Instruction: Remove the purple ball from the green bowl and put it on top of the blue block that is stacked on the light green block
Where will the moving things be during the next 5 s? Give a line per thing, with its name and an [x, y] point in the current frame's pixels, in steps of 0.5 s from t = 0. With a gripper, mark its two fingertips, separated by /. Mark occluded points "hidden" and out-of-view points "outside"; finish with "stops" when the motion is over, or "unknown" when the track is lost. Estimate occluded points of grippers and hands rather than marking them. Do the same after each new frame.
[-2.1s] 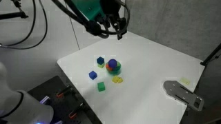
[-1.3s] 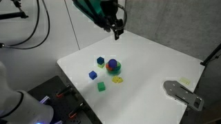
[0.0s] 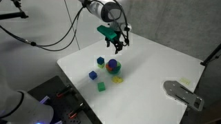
purple ball: [113, 63] [113, 63] [113, 63] [113, 63] [113, 63] [113, 63] [112, 62] [109, 56] [102, 56] [99, 56] [99, 56]
gripper: [116, 54]/[108, 47] [116, 56]/[109, 50] [116, 56]/[109, 51] [116, 60]/[109, 55] [116, 64]/[108, 59] [116, 65]/[108, 61] [115, 64]/[109, 61] [112, 57]/[106, 54] [105, 57]/[99, 55] [102, 57]/[95, 55] [102, 57]/[96, 55]

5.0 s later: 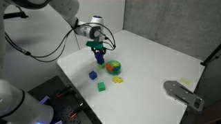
gripper: [102, 57]/[96, 55] [103, 57]/[97, 55] [103, 58]/[97, 56] [103, 58]/[97, 56] [104, 58]/[96, 55] [104, 58]/[96, 55] [105, 57]/[97, 54] [105, 55]/[97, 53] [107, 52]/[98, 49] [109, 51]/[100, 47] [109, 49]/[100, 45]

